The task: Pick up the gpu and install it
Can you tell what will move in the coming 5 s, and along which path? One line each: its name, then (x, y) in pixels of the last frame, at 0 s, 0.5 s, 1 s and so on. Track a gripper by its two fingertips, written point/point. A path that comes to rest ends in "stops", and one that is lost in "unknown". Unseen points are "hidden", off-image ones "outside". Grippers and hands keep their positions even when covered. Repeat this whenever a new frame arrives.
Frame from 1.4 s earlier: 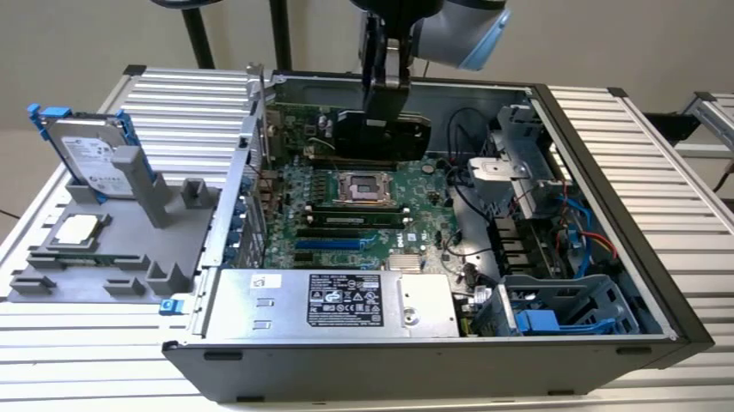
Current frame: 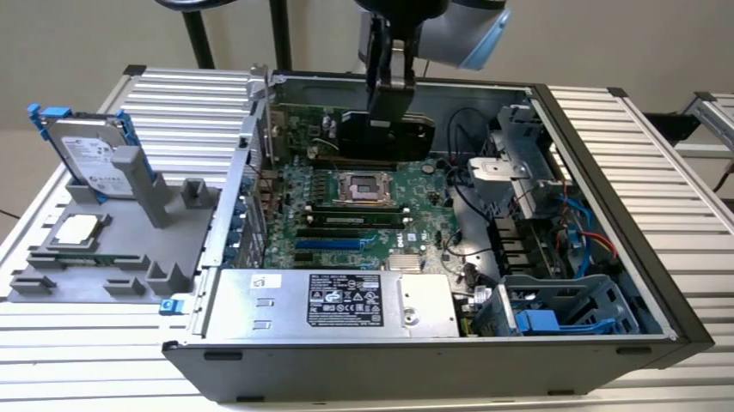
green graphics card with black cooler: (352, 132) (354, 135) (356, 139) (357, 141) (357, 142) (358, 145) (358, 148) (359, 151) (359, 154) stops
gripper: (375, 133)/(375, 133) (379, 136)/(379, 136) (379, 142)/(379, 142) (379, 143)/(379, 143) (379, 144)/(379, 144) (381, 148)/(381, 148) (382, 151)/(382, 151) (381, 153)/(381, 153) (381, 156)/(381, 156) stops

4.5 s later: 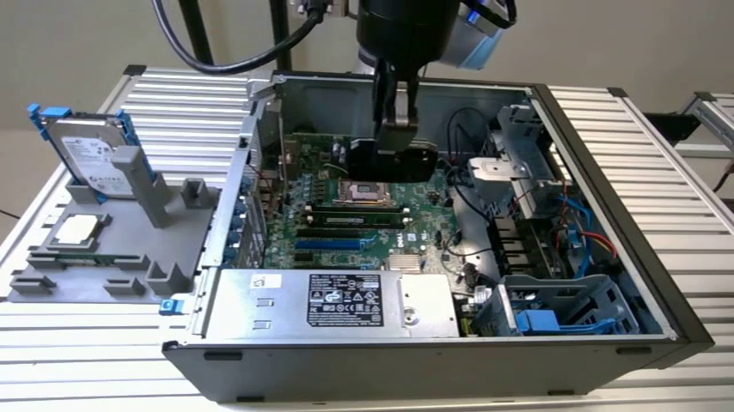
green graphics card with black cooler: (359, 156) (359, 158) (359, 160) (359, 162) (359, 164) (358, 166) (358, 167) (358, 168) (357, 170) stops
gripper: (381, 158)/(381, 158) (380, 159)/(380, 159) (380, 162)/(380, 162) (380, 164)/(380, 164) (380, 165)/(380, 165) (379, 167)/(379, 167) (379, 168)/(379, 168) (379, 170)/(379, 170) stops

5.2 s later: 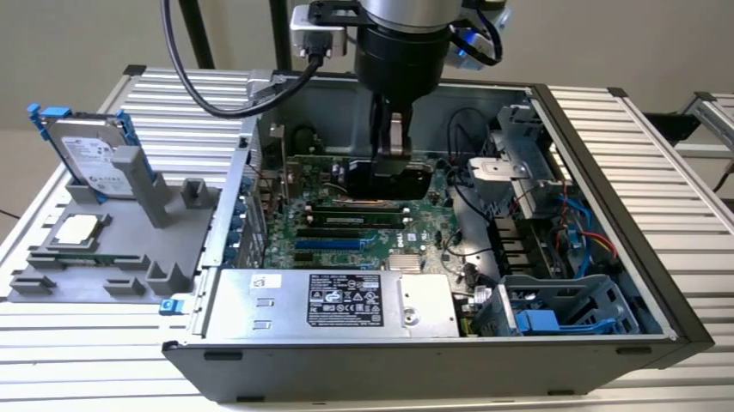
green graphics card with black cooler: (357, 176) (356, 179) (356, 181) (356, 184) (356, 185) stops
gripper: (378, 177)/(378, 177) (377, 179)/(377, 179) (377, 182)/(377, 182) (377, 185)/(377, 185) (376, 187)/(376, 187) stops

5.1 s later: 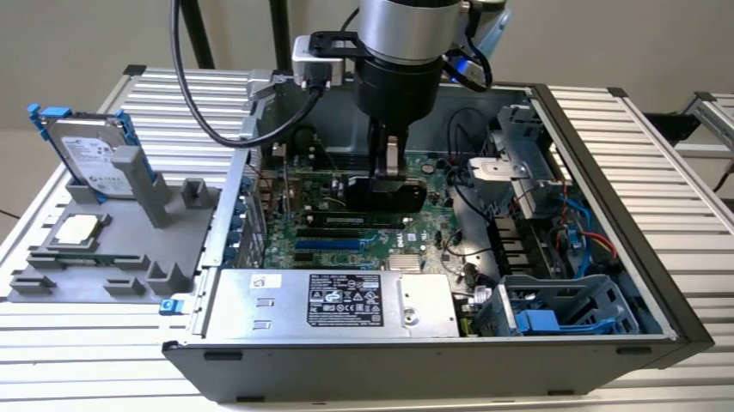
green graphics card with black cooler: (354, 191) (354, 192) (354, 193) (354, 193) (354, 193) (354, 196) (353, 200) (353, 204) stops
gripper: (375, 192)/(375, 192) (375, 194)/(375, 194) (375, 195)/(375, 195) (375, 195)/(375, 195) (375, 195)/(375, 195) (375, 195)/(375, 195) (374, 200)/(374, 200) (373, 205)/(373, 205) stops

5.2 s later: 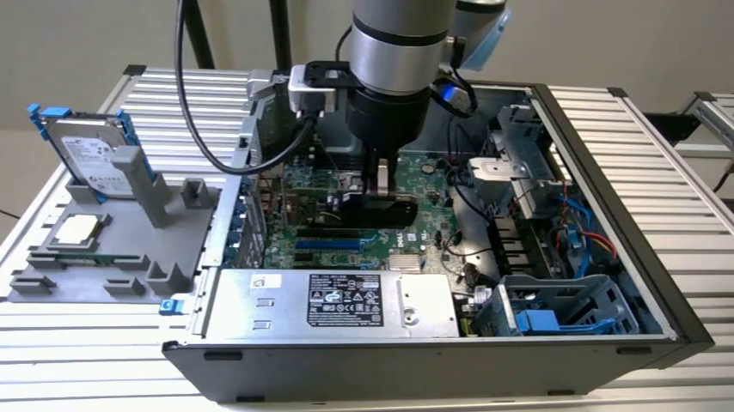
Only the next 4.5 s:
green graphics card with black cooler: (349, 207) (347, 207) (347, 208) (345, 208) (343, 209) (340, 214) (337, 218) (335, 219) (332, 219) (329, 220)
gripper: (369, 207)/(369, 207) (368, 208)/(368, 208) (366, 208)/(366, 208) (364, 209)/(364, 209) (363, 211)/(363, 211) (359, 215)/(359, 215) (357, 218)/(357, 218) (354, 219)/(354, 219) (350, 219)/(350, 219) (347, 219)/(347, 219)

